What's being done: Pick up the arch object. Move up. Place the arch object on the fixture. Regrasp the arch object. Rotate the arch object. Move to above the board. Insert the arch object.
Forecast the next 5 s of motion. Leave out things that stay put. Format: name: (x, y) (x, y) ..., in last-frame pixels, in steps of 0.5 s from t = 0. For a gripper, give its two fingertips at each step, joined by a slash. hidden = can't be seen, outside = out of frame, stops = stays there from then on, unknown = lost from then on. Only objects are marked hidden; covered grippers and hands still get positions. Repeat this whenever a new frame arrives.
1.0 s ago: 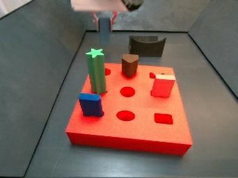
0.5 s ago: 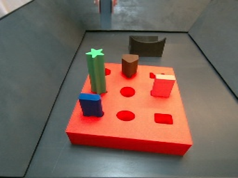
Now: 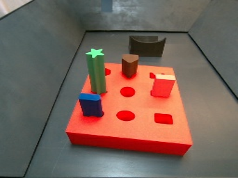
blue-gray arch block: (107, 0) hidden hidden hidden hidden (121, 0) (133, 3) (146, 18) (157, 31) (164, 45) (166, 57)
gripper: outside outside outside outside outside outside outside (158, 18)/(138, 18) (168, 34)/(150, 33) (173, 46)/(156, 46) (177, 60)/(162, 59)

